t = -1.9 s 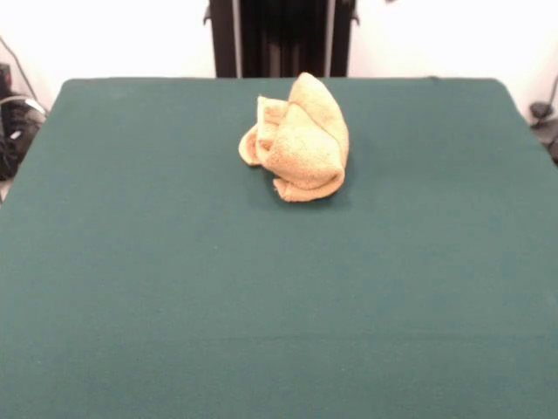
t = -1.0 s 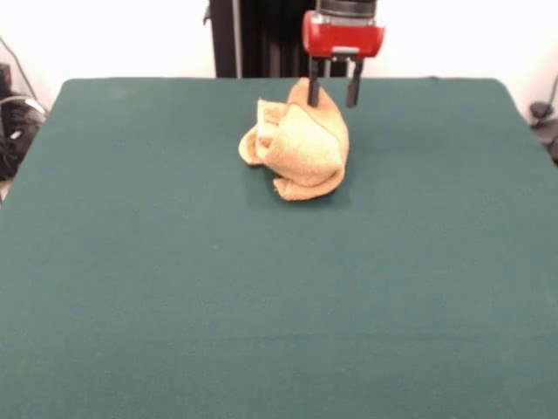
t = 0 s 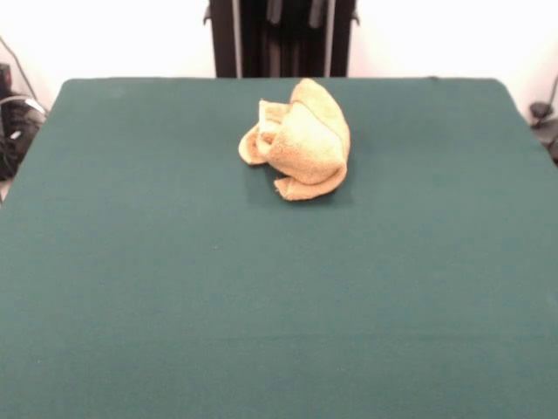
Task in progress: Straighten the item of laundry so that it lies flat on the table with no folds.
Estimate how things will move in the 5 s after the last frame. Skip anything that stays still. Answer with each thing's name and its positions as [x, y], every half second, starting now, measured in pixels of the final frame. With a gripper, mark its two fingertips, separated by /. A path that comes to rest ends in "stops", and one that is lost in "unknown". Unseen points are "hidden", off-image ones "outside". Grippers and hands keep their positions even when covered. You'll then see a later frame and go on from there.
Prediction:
orange towel: [303, 142] [303, 142] [303, 142] [303, 142] [304, 143] [304, 142] [305, 143] [313, 147] [320, 142] [327, 135] [337, 127]
gripper: [317, 25]/[287, 22] [324, 23]/[294, 21] [339, 33]/[311, 32] [336, 69]/[309, 69] [339, 108]/[314, 109] [338, 118]/[313, 119] [324, 117]/[321, 117] [338, 115]/[337, 115] [358, 101]/[358, 101] [371, 92]/[370, 92] [391, 88]/[390, 88]

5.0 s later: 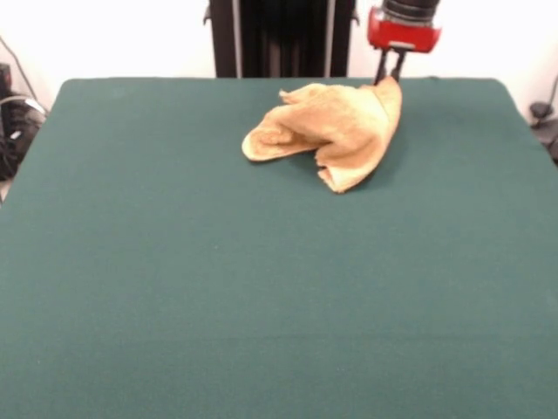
orange towel: [337, 127] [353, 119] [364, 111] [366, 110] [365, 107] [362, 102] stops
gripper: [391, 88]/[390, 88] [424, 83]/[423, 83] [441, 71]/[441, 70] [444, 70]/[443, 70] [442, 68]/[441, 68] [423, 46]/[423, 46] [409, 42]/[407, 41] [414, 59]/[392, 52] [422, 61]/[399, 54] [439, 62]/[413, 56] [457, 68]/[428, 63]

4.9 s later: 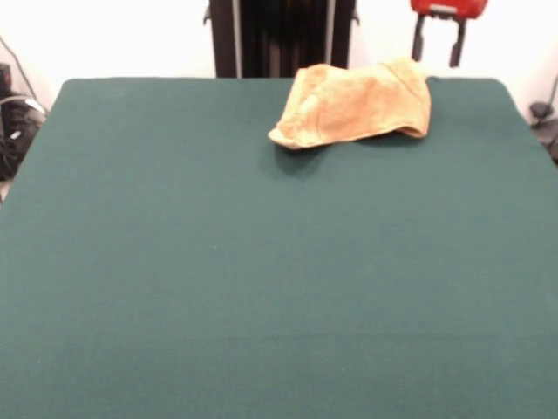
gripper: [454, 66]/[426, 61] [452, 78]/[425, 72] [418, 104]/[398, 94] [387, 126]/[374, 113] [396, 124]/[384, 111] [434, 103]/[421, 91] [416, 115]/[404, 103] [399, 128]/[389, 115] [400, 129]/[389, 116] [399, 146]/[388, 132] [392, 158]/[382, 145]

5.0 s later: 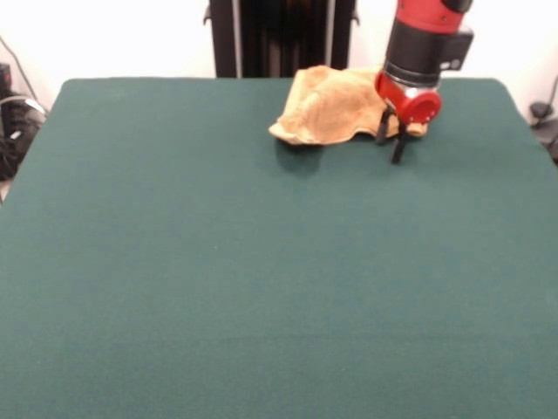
gripper: [394, 160]/[382, 145] [387, 151]/[386, 149] [398, 162]/[385, 147] [398, 161]/[385, 147] [420, 147]/[405, 133] [438, 117]/[422, 103] [403, 123]/[390, 109] [376, 147]/[364, 133] [385, 160]/[374, 146] [438, 132]/[427, 118] [483, 87]/[469, 72]

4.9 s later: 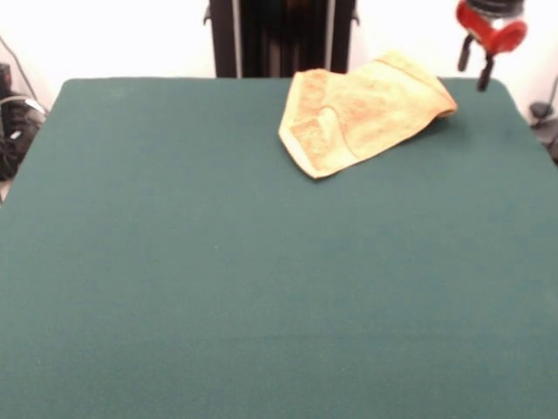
orange towel: [363, 110] [363, 110] [363, 110] [363, 110] [363, 110] [363, 110] [367, 111] [376, 111] [381, 110] stops
gripper: [478, 90]/[464, 75] [430, 112]/[420, 96] [421, 112]/[409, 97] [436, 118]/[424, 103] [461, 117]/[447, 103] [459, 123]/[446, 108] [456, 130]/[443, 114] [471, 120]/[455, 107] [472, 115]/[457, 102] [471, 117]/[456, 103] [460, 108]/[460, 108]

